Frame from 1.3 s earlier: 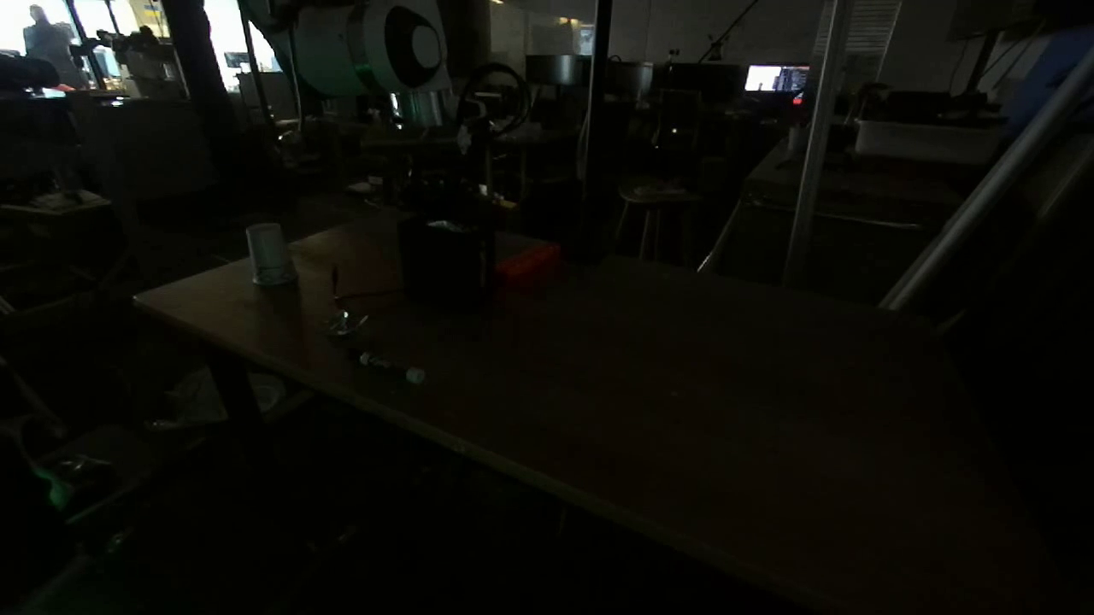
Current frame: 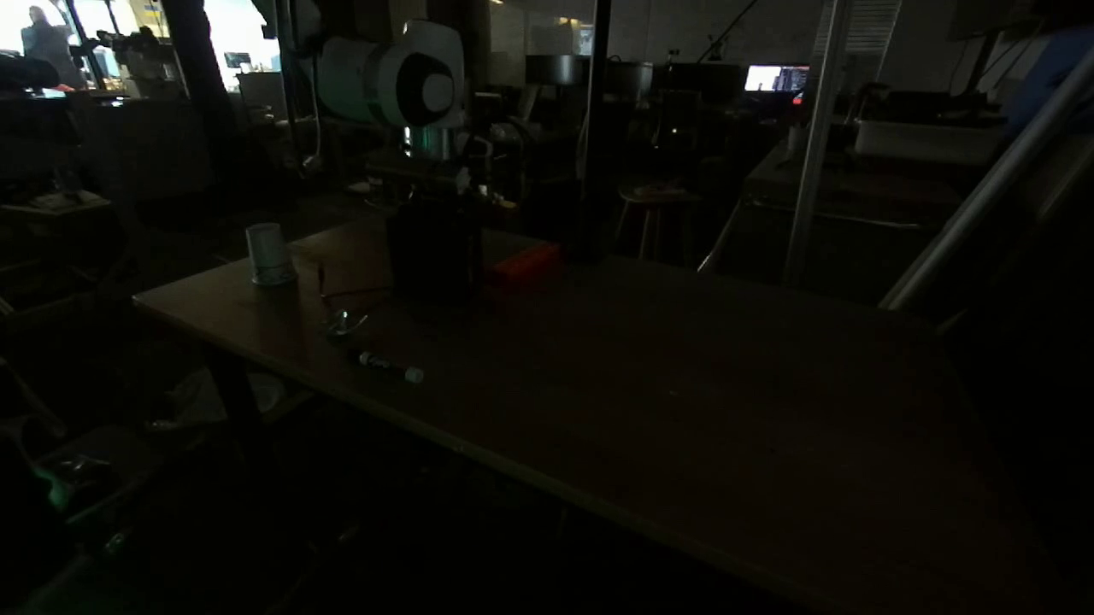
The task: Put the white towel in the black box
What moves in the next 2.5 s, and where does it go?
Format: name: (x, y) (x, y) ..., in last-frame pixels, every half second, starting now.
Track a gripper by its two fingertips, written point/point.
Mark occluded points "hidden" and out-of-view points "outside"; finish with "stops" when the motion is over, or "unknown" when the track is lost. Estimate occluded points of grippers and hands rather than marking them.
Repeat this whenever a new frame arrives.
gripper: (439, 264)/(438, 264) (436, 265)/(435, 265) (437, 243)/(437, 243) (431, 184)/(430, 184) (423, 168)/(410, 164) unknown

